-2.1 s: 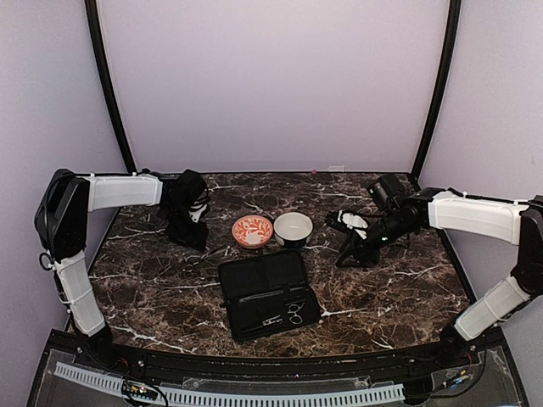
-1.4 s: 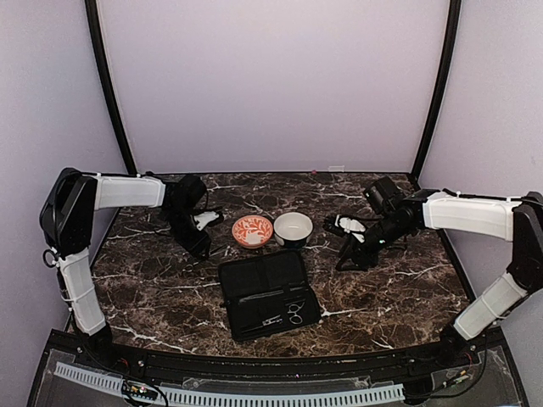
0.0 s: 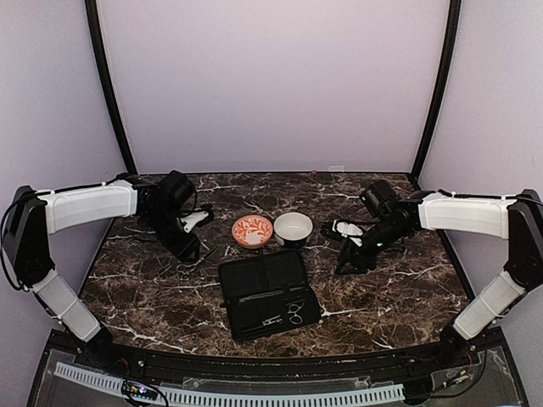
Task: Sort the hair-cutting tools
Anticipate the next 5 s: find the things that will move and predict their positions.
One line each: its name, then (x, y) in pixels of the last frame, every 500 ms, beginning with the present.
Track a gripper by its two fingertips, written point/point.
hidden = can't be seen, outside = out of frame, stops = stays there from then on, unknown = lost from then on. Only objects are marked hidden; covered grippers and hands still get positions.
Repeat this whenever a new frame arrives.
silver cutting scissors: (195, 263) (195, 263) (195, 263) (195, 263) (195, 263) (195, 263) (195, 263) (191, 262) (190, 262) (185, 261) (181, 261)
robot's left gripper: (187, 253)/(197, 261) (184, 278)/(191, 284) (184, 275)/(190, 281) (187, 278)/(191, 282) (184, 280)/(185, 281) (195, 261)/(195, 262) (167, 256)/(177, 263) (172, 266)/(178, 270) (176, 267)/(181, 270) (173, 268)/(174, 268) (170, 249)/(171, 249)

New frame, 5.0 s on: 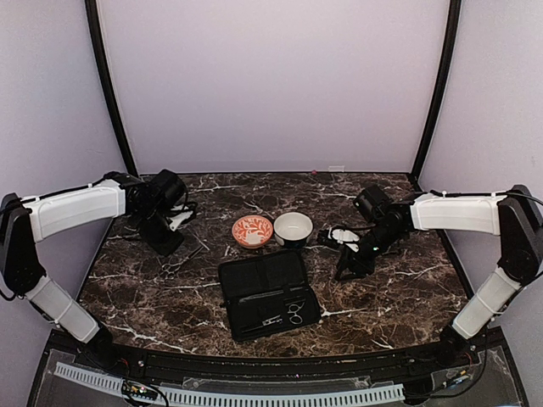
silver cutting scissors: (181, 261) (181, 261) (181, 261) (181, 261) (180, 261) (178, 261) (193, 259) (212, 279) (220, 313) (225, 316) (230, 318)
robot's left gripper: (171, 251)/(171, 251) (169, 260)/(181, 271) (177, 259)/(185, 265) (179, 259)/(185, 263) (181, 262)/(186, 265) (182, 264)/(185, 265) (194, 246)/(197, 248) (216, 281)/(218, 283) (218, 314)/(219, 317) (223, 318)/(224, 321) (229, 320)/(230, 323)

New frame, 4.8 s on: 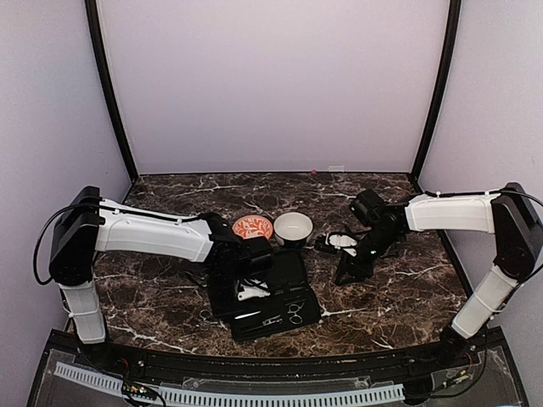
silver cutting scissors: (228, 318) (232, 318) (222, 320) (237, 316) (246, 314) (250, 312) (252, 311) (252, 312) (252, 312) (258, 311) (268, 309)
robot's left gripper: (227, 318)/(228, 321) (230, 319)/(231, 322) (222, 322)/(223, 325) (237, 316)/(238, 319) (245, 315)/(246, 318) (252, 312)/(253, 315) (245, 300)/(251, 315) (214, 303)/(221, 317) (218, 312)/(223, 322) (227, 317)/(229, 321) (232, 318)/(233, 320)

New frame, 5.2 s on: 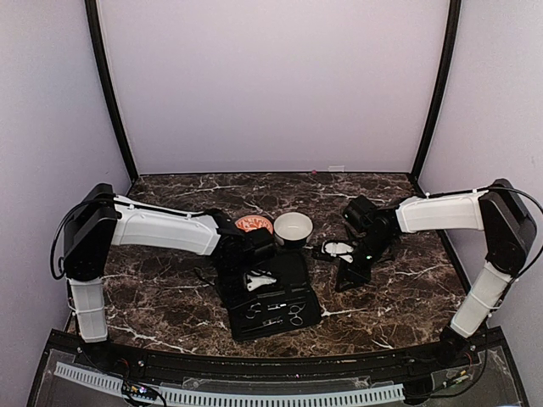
black zippered tool case: (270, 295) (271, 295) (271, 295) (271, 295) (271, 295) (271, 295) (271, 295) (275, 297) (281, 300) stops
robot's left gripper: (241, 316)/(242, 318) (245, 315)/(249, 321) (233, 291)/(247, 314) (203, 204)/(230, 235) (173, 182)/(208, 197) (156, 195)/(190, 209) (153, 193)/(188, 202) (156, 193)/(189, 207) (153, 198)/(187, 210) (158, 197)/(190, 213) (165, 201)/(194, 219)
robot's right gripper: (337, 290)/(338, 282) (337, 290)/(338, 282) (336, 282)/(337, 273) (335, 217)/(348, 187) (322, 234)/(334, 205) (305, 252)/(310, 229) (312, 327)/(309, 317) (307, 329)/(306, 328) (314, 343)/(311, 335) (345, 267)/(348, 258) (362, 248)/(368, 242)

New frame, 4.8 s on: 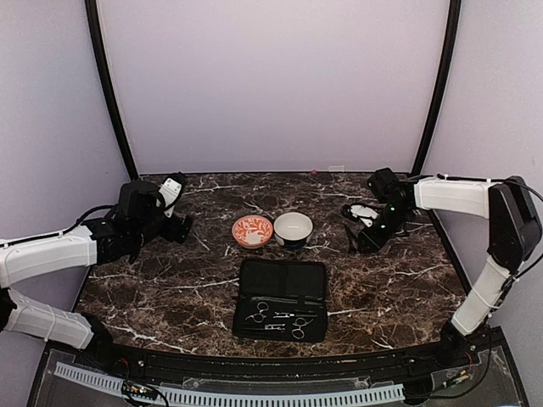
black hair clip: (361, 242) (361, 242) (361, 242) (361, 242) (364, 243) (364, 251) (352, 274) (338, 287) (325, 283) (311, 278) (305, 277)
robot's left gripper: (162, 200)/(192, 217) (167, 202)/(195, 220) (169, 204)/(197, 223) (171, 205)/(198, 224) (173, 206)/(200, 225) (176, 209)/(201, 229) (177, 209)/(202, 230) (182, 214)/(206, 235) (205, 226)/(225, 244) (220, 256)/(233, 259) (223, 271)/(236, 272)
robot's right gripper: (360, 251)/(366, 245) (361, 244)/(367, 239) (360, 244)/(365, 240) (361, 246)/(365, 243) (366, 247)/(368, 245) (369, 251)/(370, 250) (353, 280)/(353, 278) (347, 287)/(347, 285) (333, 280)/(333, 278) (321, 272)/(321, 270) (317, 275)/(317, 273)

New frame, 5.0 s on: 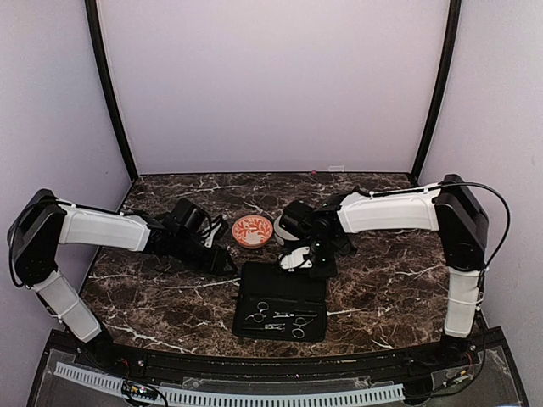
black hair clip: (305, 277) (300, 280) (295, 281) (291, 278) (286, 275) (284, 273) (284, 273) (280, 272) stops
robot's left gripper: (223, 271)/(236, 272) (232, 281)/(242, 281) (238, 283)/(245, 284) (239, 284)/(246, 284) (239, 284)/(245, 284) (239, 284)/(245, 284) (239, 284)/(245, 285) (239, 284)/(245, 285) (237, 283)/(245, 284) (231, 270)/(244, 274) (223, 261)/(236, 264)
robot's right gripper: (317, 275)/(317, 273) (311, 279)/(311, 278) (305, 281)/(305, 279) (293, 278)/(293, 276) (292, 281)/(291, 273) (300, 273)/(299, 263) (305, 271)/(305, 262) (295, 275)/(295, 265) (315, 262)/(316, 251) (352, 239)/(357, 232) (355, 240)/(359, 234)

